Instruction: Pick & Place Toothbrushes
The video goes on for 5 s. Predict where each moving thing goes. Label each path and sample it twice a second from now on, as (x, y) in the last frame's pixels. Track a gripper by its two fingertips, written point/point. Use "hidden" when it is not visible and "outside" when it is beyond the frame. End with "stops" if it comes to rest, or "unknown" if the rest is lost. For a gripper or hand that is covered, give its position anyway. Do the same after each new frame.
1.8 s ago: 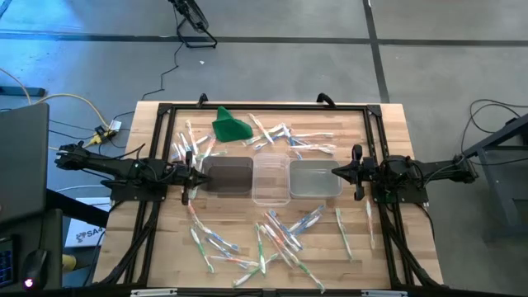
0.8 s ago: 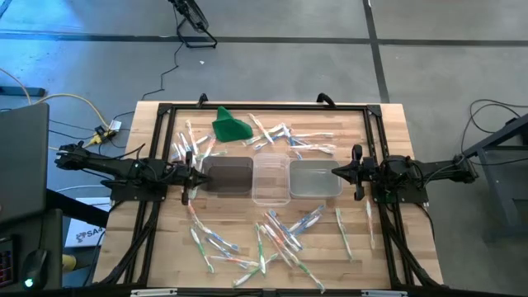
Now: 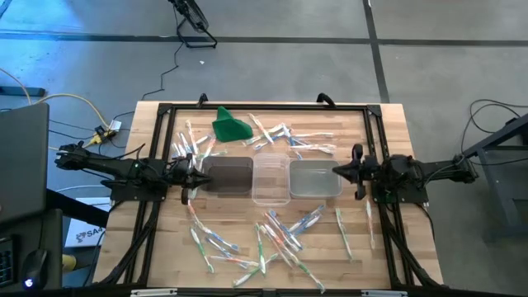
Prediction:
robot's right gripper: (333, 169)/(333, 169) (330, 167)/(330, 167) (322, 176)/(322, 176) (314, 190)/(314, 190) (311, 207)/(311, 207) (311, 219)/(311, 219) (312, 222)/(312, 222) stops

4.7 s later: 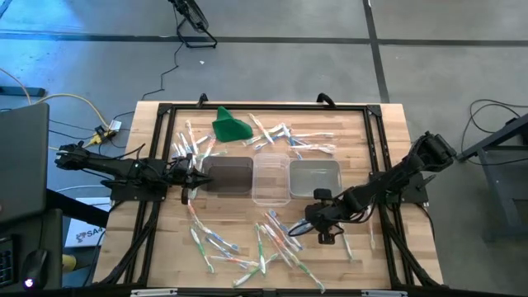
blue wrapped toothbrush: (302, 227) (300, 227) (298, 228) (295, 229) (291, 226) (291, 206) (306, 181) (316, 169) (317, 171) (316, 178) (315, 180)
blue wrapped toothbrush: (285, 230) (283, 227) (280, 223) (277, 219) (272, 215) stops
pink wrapped toothbrush: (280, 232) (278, 229) (276, 226) (273, 224) (269, 221) stops
robot's right gripper: (311, 224)/(311, 218) (311, 227)/(311, 221) (311, 228)/(311, 224) (309, 230)/(309, 229) (305, 228)/(305, 227) (304, 209)/(304, 208) (323, 185)/(323, 184) (333, 174)/(334, 173) (332, 179)/(333, 179) (331, 183)/(331, 182) (327, 186)/(327, 185)

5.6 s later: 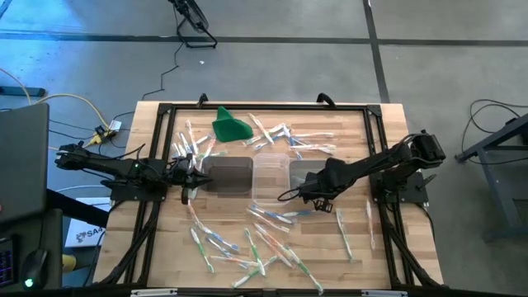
robot's right gripper: (327, 187)/(328, 182) (320, 186)/(321, 183) (316, 198)/(316, 198) (316, 209)/(316, 209) (323, 218)/(323, 217) (335, 215)/(335, 215) (341, 219)/(341, 219) (336, 222)/(336, 222) (343, 220)/(343, 220) (349, 223)/(350, 222) (343, 222)/(349, 219)

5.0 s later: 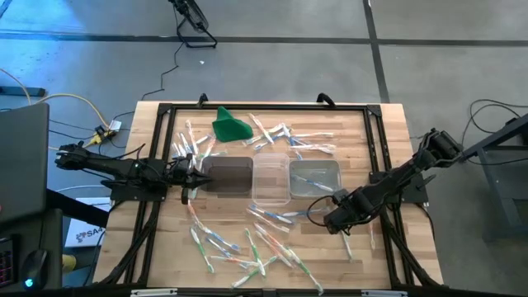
green wrapped toothbrush: (344, 234) (344, 234) (344, 234) (344, 234) (344, 234) (346, 234) (344, 234) (332, 223) (312, 199) (291, 178) (269, 168)
robot's left gripper: (213, 181)/(213, 181) (213, 181)/(213, 181) (213, 181)/(213, 181) (213, 181)/(213, 181) (213, 181)/(213, 181) (213, 181)/(213, 181) (213, 180)/(213, 180) (213, 180)/(213, 180) (213, 177)/(213, 177) (213, 168)/(213, 168) (210, 164)/(210, 164)
robot's right gripper: (343, 222)/(349, 219) (341, 223)/(348, 220) (338, 226)/(345, 223) (339, 227)/(345, 225) (341, 231)/(347, 229) (345, 232)/(346, 232) (344, 237)/(344, 237) (331, 226)/(331, 225) (311, 192)/(311, 191) (288, 169)/(288, 168) (267, 165)/(267, 164)

